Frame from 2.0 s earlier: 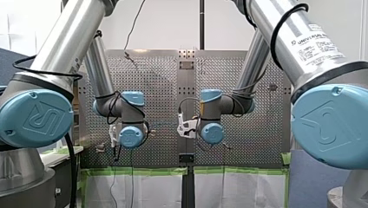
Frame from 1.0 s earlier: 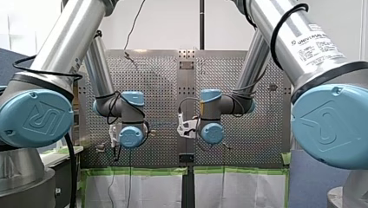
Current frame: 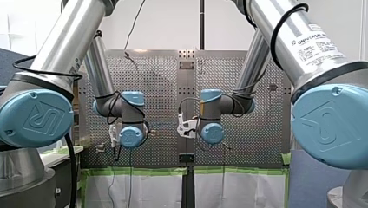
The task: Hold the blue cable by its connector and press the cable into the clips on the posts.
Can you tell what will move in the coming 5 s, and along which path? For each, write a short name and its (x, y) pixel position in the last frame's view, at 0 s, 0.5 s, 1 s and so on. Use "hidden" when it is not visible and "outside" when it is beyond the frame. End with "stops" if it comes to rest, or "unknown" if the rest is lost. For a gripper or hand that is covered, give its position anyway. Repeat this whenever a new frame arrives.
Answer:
blue cable: (144, 151) (145, 151) (145, 151) (145, 151) (145, 151) (145, 151) (144, 151) (144, 152) (144, 154) (140, 161) (139, 161)
robot's left gripper: (145, 127) (145, 127) (145, 127) (145, 127) (145, 127) (145, 127) (145, 127) (145, 127) (145, 127) (136, 140) (135, 140)
robot's right gripper: (196, 123) (196, 123) (196, 123) (196, 123) (196, 123) (196, 123) (196, 123) (193, 128) (193, 140) stops

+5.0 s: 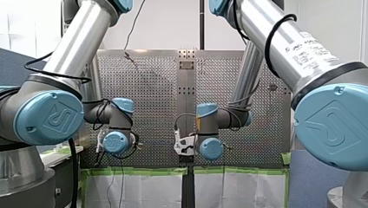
blue cable: (139, 161) (142, 150) (143, 140) (137, 136) (132, 129) (129, 126) (124, 124) (120, 123) (115, 121) stops
robot's left gripper: (135, 140) (145, 126) (139, 110) (134, 95) (130, 72) (126, 64) (122, 62) (117, 55) (114, 52) (115, 55) (115, 56)
robot's right gripper: (193, 140) (190, 122) (189, 104) (186, 80) (185, 60) (183, 62) (178, 64) (174, 64) (171, 53) (170, 51) (169, 56)

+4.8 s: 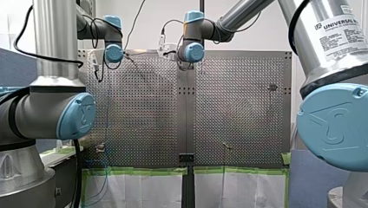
blue cable: (115, 123) (113, 122) (112, 121) (109, 119) (111, 117) (113, 116) (114, 115) (113, 112) (116, 117) (117, 123) (122, 126)
robot's left gripper: (114, 56) (114, 54) (116, 59) (115, 57) (113, 55) (115, 57) (115, 60) (116, 63) (114, 62) (116, 67) (118, 65)
robot's right gripper: (170, 54) (169, 56) (170, 59) (172, 57) (177, 56) (177, 60) (181, 62) stops

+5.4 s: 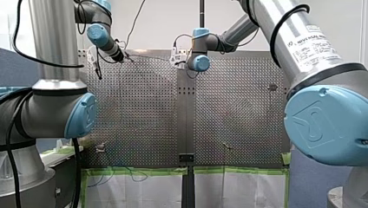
robot's left gripper: (120, 57) (122, 54) (124, 53) (125, 54) (125, 54) (123, 54) (120, 55) (124, 51) (135, 46) (137, 56) (138, 58)

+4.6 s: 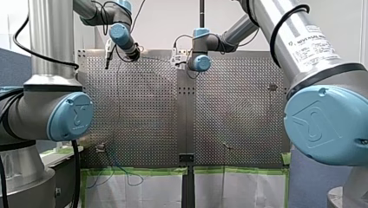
blue cable: (127, 126) (127, 126) (127, 126) (127, 126) (127, 125) (127, 125) (126, 123) (125, 120) (123, 117) (128, 97) (133, 101)
robot's left gripper: (137, 56) (138, 58) (138, 57) (138, 55) (138, 55) (138, 56) (140, 60) (147, 74) (159, 91) (165, 108) (172, 117)
robot's right gripper: (181, 64) (180, 64) (180, 64) (181, 64) (181, 64) (181, 64) (182, 69) (187, 83) (194, 95) (201, 104) (212, 113)

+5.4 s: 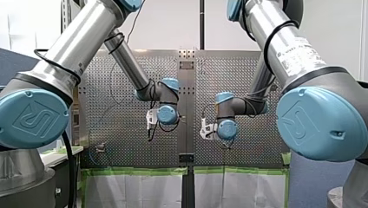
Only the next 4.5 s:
blue cable: (136, 108) (140, 110) (144, 111) (147, 112) (150, 113) (152, 114) (155, 115) (158, 115) (160, 115) (160, 114)
robot's left gripper: (175, 118) (183, 124) (187, 134) (197, 145) (202, 153) (202, 152) (203, 150) (208, 154) (211, 149) (211, 149)
robot's right gripper: (220, 133) (233, 145) (241, 152) (250, 153) (256, 150) (258, 148) (261, 154) (262, 151) (265, 149) (268, 148)

